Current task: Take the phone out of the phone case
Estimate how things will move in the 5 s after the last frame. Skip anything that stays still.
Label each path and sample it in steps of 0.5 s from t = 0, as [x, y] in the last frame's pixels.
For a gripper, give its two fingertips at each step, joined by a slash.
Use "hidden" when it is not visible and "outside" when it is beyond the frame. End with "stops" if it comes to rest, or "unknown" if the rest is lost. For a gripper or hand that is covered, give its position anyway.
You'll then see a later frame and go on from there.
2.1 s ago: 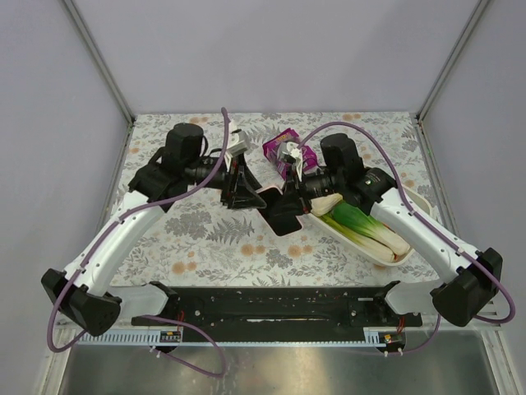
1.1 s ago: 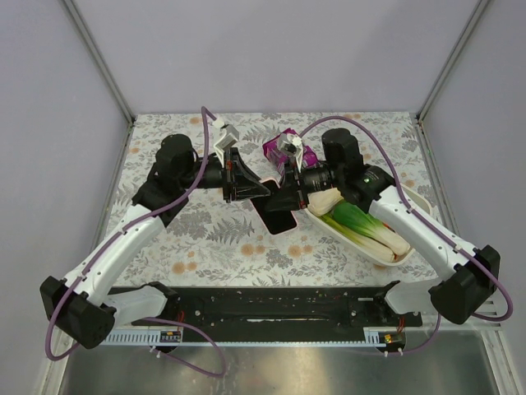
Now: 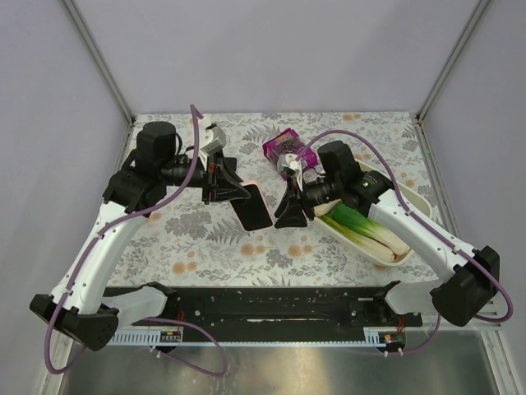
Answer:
black phone in pink case: [250, 207] [255, 203] [256, 202] [259, 204] [261, 208] [263, 213] [261, 213] [259, 208] [256, 207] [258, 200] [262, 199]
left gripper: [251, 194]/[248, 192] [254, 191]/[251, 189] [256, 190]/[252, 188] [257, 190]/[254, 188] [259, 192]/[256, 189] [261, 195]/[257, 192] [261, 195]/[257, 192] [259, 191]/[256, 189] [256, 192]/[253, 190] [257, 187]/[253, 183] [258, 189]/[254, 180]
right gripper: [275, 226]/[275, 214] [275, 235]/[277, 215] [273, 228]/[278, 216] [276, 232]/[280, 224] [281, 241]/[283, 232] [284, 247]/[285, 239] [281, 243]/[283, 230] [272, 225]/[276, 201] [268, 210]/[275, 186] [269, 210]/[274, 193] [270, 216]/[274, 205]

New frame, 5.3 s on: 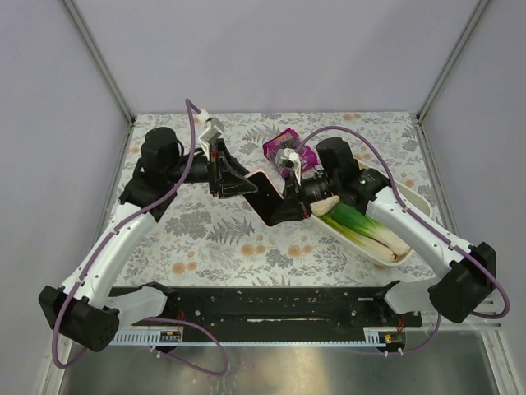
black phone in pink case: [265, 197] [265, 211] [265, 210] [255, 187] [252, 178] [253, 176] [253, 177] [255, 179] [257, 180] stops
left gripper: [258, 190]/[254, 179] [264, 206]/[261, 187] [265, 206]/[261, 198] [251, 184]/[247, 180] [245, 174]/[242, 172] [246, 172]/[243, 171] [246, 173]/[243, 171] [248, 175]/[244, 173] [250, 176]/[247, 174] stops
right gripper: [270, 220]/[274, 213] [274, 230]/[277, 224] [275, 229]/[278, 222] [270, 212]/[278, 195] [266, 201]/[276, 184] [265, 201]/[275, 187] [267, 204]/[275, 191] [269, 206]/[277, 195] [273, 206]/[279, 196] [276, 205]/[281, 195] [278, 203]/[282, 194]

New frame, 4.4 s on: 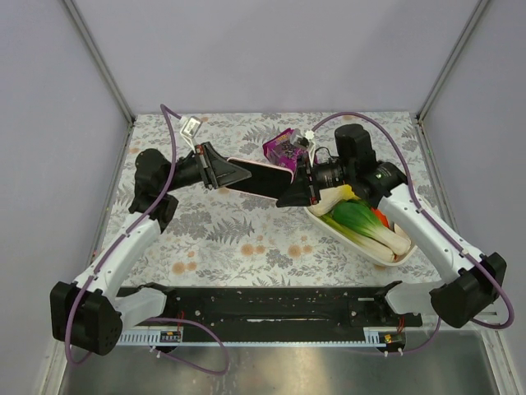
black phone in pink case: [259, 179] [261, 179] [253, 172] [248, 170] [248, 173] [249, 174] [249, 175] [247, 174] [246, 171] [248, 179] [247, 171]
left gripper: [251, 174]/[248, 173] [253, 174]/[250, 172] [245, 169]/[242, 168] [240, 166]/[238, 165] [239, 169]/[237, 167] [240, 170]/[237, 169] [241, 170]/[238, 169] [240, 169]/[237, 169] [239, 167]/[237, 168] [243, 175]/[240, 176] [239, 166]/[237, 165]
right gripper: [276, 205]/[281, 195] [279, 204]/[283, 195] [273, 193]/[278, 184] [270, 187]/[275, 178] [270, 195]/[276, 185] [271, 199]/[278, 189] [272, 198]/[278, 190] [270, 196]/[276, 187] [271, 194]/[277, 184] [269, 182]/[273, 176] [276, 189]/[282, 171]

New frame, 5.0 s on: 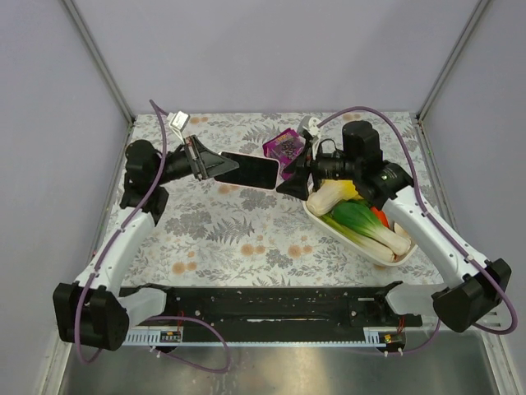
black phone in pink case: [247, 170] [244, 179] [250, 181] [252, 187] [259, 202] [262, 215] [263, 216] [253, 202] [244, 167] [246, 148] [246, 161]
left gripper: [239, 165]/[237, 165] [238, 175]/[234, 174] [244, 178]/[240, 176] [246, 184]/[242, 181] [255, 199]/[251, 174] [263, 227]/[262, 206] [261, 224]/[260, 210] [249, 207]/[246, 199] [243, 175]/[239, 170] [248, 154]/[244, 152] [252, 158]/[246, 151]
right gripper: [276, 190]/[283, 170] [277, 208]/[280, 192] [272, 197]/[278, 189] [270, 196]/[276, 189] [275, 207]/[280, 201] [279, 217]/[282, 210] [281, 218]/[284, 210] [277, 210]/[283, 194] [264, 190]/[272, 170] [255, 175]/[260, 161] [253, 187]/[259, 175]

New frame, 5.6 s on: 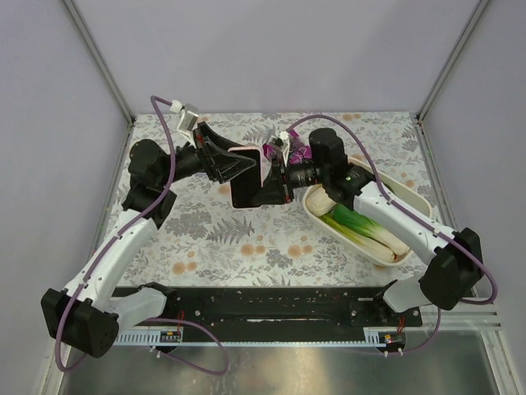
black phone in pink case: [246, 178] [250, 191] [245, 185] [244, 182] [246, 186] [250, 200] [255, 217] [257, 216] [258, 216] stops
left gripper: [256, 163]/[249, 151] [263, 173]/[258, 166] [253, 163]/[249, 159] [248, 160]/[243, 155] [249, 163]/[245, 152] [250, 173]/[244, 155] [249, 193]/[243, 174] [251, 207]/[249, 195] [252, 205]/[249, 199] [251, 203]/[248, 198] [251, 200]/[248, 197]
right gripper: [251, 202]/[258, 194] [257, 212]/[262, 204] [258, 210]/[264, 192] [252, 201]/[260, 180] [253, 202]/[260, 189] [260, 212]/[265, 206] [270, 227]/[275, 220] [273, 226]/[277, 219] [274, 226]/[278, 218] [275, 224]/[278, 217] [275, 222]/[278, 215]

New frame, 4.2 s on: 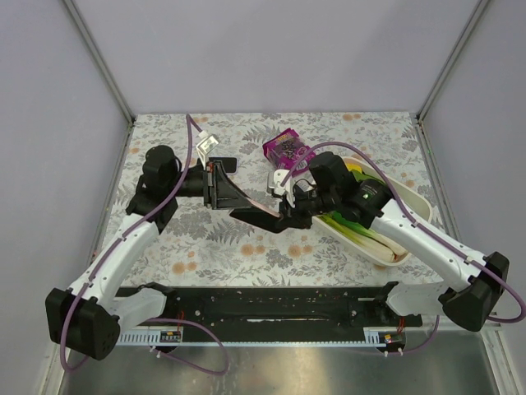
black phone in pink case: [258, 216] [257, 212] [260, 212] [262, 213] [260, 211] [260, 206] [258, 212] [258, 213] [259, 215] [259, 222] [260, 229]
left gripper: [252, 205]/[250, 200] [250, 202]/[247, 198] [251, 200]/[249, 197] [251, 198]/[249, 195] [248, 200]/[245, 194] [233, 212]/[229, 185] [230, 226]/[230, 198] [234, 225]/[232, 207] [235, 223]/[233, 213] [237, 229]/[236, 219] [242, 235]/[242, 225]
right gripper: [275, 226]/[279, 218] [275, 222]/[278, 216] [276, 222]/[277, 214] [278, 221]/[277, 212] [276, 219]/[277, 211] [275, 217]/[279, 211] [274, 222]/[278, 216] [274, 224]/[278, 217] [274, 225]/[278, 218] [274, 231]/[278, 223] [275, 238]/[278, 230]

